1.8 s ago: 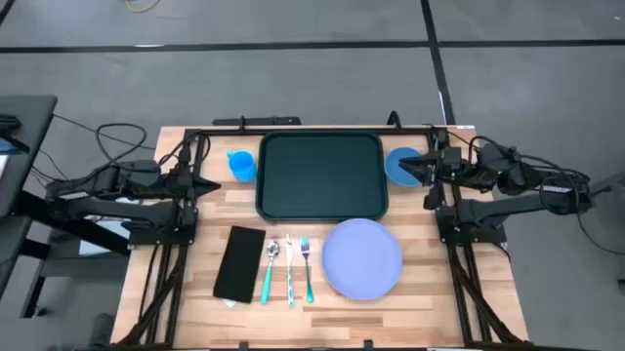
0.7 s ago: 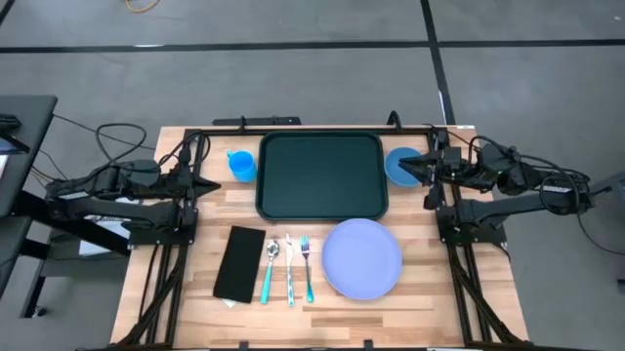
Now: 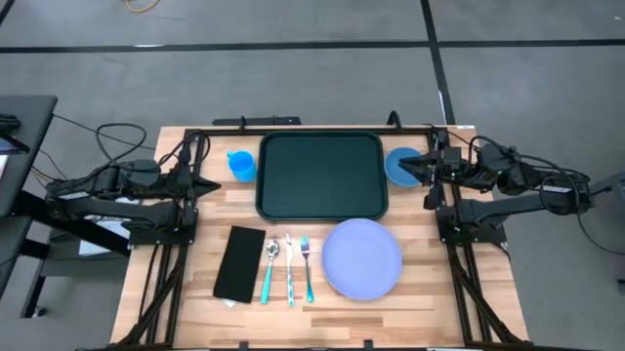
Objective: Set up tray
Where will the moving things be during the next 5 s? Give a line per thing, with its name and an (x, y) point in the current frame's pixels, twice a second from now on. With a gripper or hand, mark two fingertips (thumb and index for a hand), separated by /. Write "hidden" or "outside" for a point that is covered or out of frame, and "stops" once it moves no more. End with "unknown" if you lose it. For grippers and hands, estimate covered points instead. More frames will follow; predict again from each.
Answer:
hand on the left: outside outside outside outside outside (184, 331)/(162, 321) (171, 321)/(151, 313) (170, 314)/(147, 312) (180, 316)/(153, 319) (184, 323)/(154, 322) (186, 328)/(159, 322)
robot's left gripper: (223, 186)/(223, 186) (222, 181)/(222, 181) (212, 154)/(212, 154) (227, 161)/(227, 161) (225, 115)/(225, 115) (229, 122)/(229, 122) (227, 119)/(227, 119) (229, 112)/(227, 120) (223, 128)/(218, 137) (226, 140)/(221, 147) (229, 141)/(224, 148)

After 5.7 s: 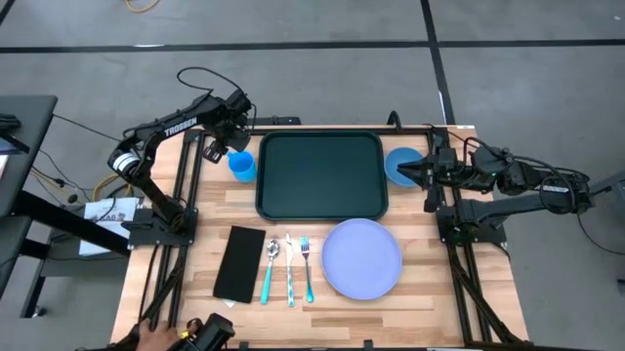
blue cup: (242, 166) (242, 166) (242, 166) (242, 166) (243, 165) (246, 165) (247, 162) (253, 143) (264, 140) (277, 143) (279, 143)
hand on the left: (187, 334)/(165, 323) (189, 337)/(167, 323) (191, 338)/(169, 324) (191, 338)/(170, 325) (192, 339)/(172, 327) (193, 341)/(173, 328) (193, 340)/(173, 329) (200, 323)/(176, 316) (219, 313)/(196, 304) (240, 305)/(221, 292) (244, 303)/(226, 290)
robot's left gripper: (231, 144)/(225, 151) (230, 147)/(224, 154) (235, 148)/(229, 156) (234, 150)/(229, 158) (233, 153)/(227, 160) (234, 156)/(232, 159) (234, 154)/(232, 156) (236, 133)/(235, 136) (261, 128)/(259, 130) (270, 131)/(269, 133) (269, 132)/(267, 134)

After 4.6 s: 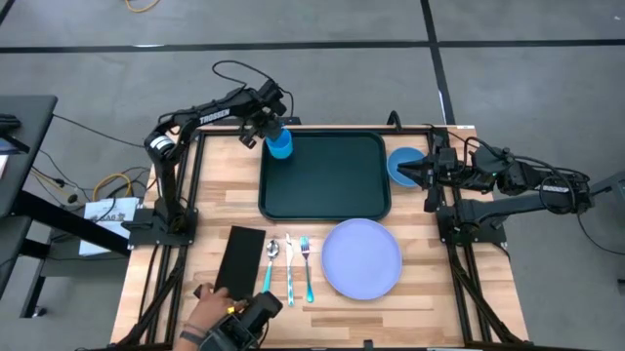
hand on the left: (244, 303)/(226, 290) (244, 303)/(226, 290) (245, 301)/(225, 289) (246, 299)/(224, 288) (244, 294)/(220, 287) (231, 291)/(206, 288) outside outside outside outside outside
robot's left gripper: (270, 132)/(268, 133) (269, 132)/(267, 134) (269, 132)/(267, 134) (268, 130)/(266, 133) (268, 125)/(262, 132) (262, 116)/(256, 125) (248, 100)/(247, 112) (277, 142)/(275, 148) (275, 168)/(271, 176) (260, 151)/(260, 164) (262, 147)/(262, 161)
robot's right gripper: (396, 169)/(397, 166) (396, 169)/(397, 166) (396, 169)/(397, 166) (396, 169)/(397, 166) (396, 169)/(397, 166) (396, 169)/(397, 166) (396, 169)/(397, 166) (397, 165)/(398, 162) (397, 144)/(398, 142) (378, 174)/(379, 172) (387, 207)/(388, 205)

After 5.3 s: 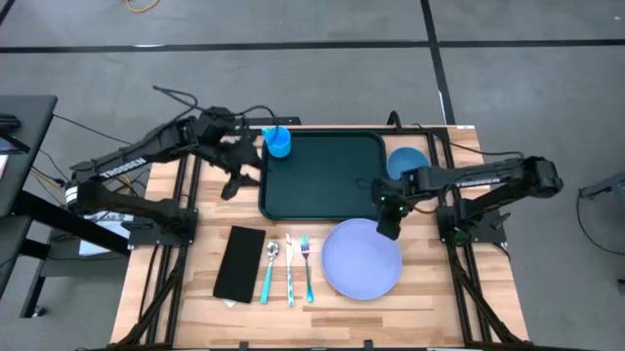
lavender plate: (361, 258) (361, 258) (361, 258) (361, 258) (363, 257) (370, 268) (364, 264) (344, 230) (332, 200) (329, 182) (327, 177)
robot's left gripper: (270, 174)/(266, 187) (277, 185)/(274, 199) (277, 190)/(275, 203) stops
robot's right gripper: (383, 222)/(384, 217) (380, 228)/(382, 222) (381, 230)/(386, 221) (385, 237)/(391, 227) (387, 245)/(391, 234) (388, 242)/(389, 240) (384, 234)/(384, 234) (362, 200)/(362, 200) (348, 170)/(348, 170) (346, 155)/(346, 155) (343, 153)/(343, 153)

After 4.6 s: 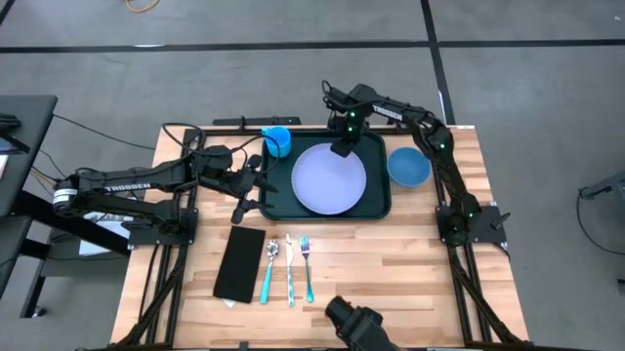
robot's right gripper: (346, 154)/(346, 154) (344, 152)/(344, 152) (342, 151)/(344, 148) (347, 143)/(351, 138) (365, 125)/(368, 120) (381, 135)/(385, 129) (389, 158)/(392, 152) (357, 152)/(360, 147) (365, 149)/(366, 149) (366, 156)/(366, 156) (364, 157)/(364, 157)

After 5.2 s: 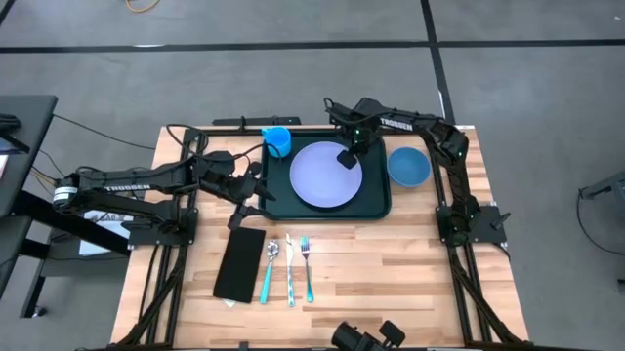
robot's right gripper: (361, 157)/(361, 157) (368, 162)/(368, 162) (362, 168)/(362, 168) (356, 166)/(356, 166) (357, 164)/(357, 164) (377, 147)/(377, 147) (415, 142)/(415, 142) (402, 175)/(405, 172) (392, 184)/(398, 175) (393, 186)/(399, 179) (395, 188)/(400, 182)

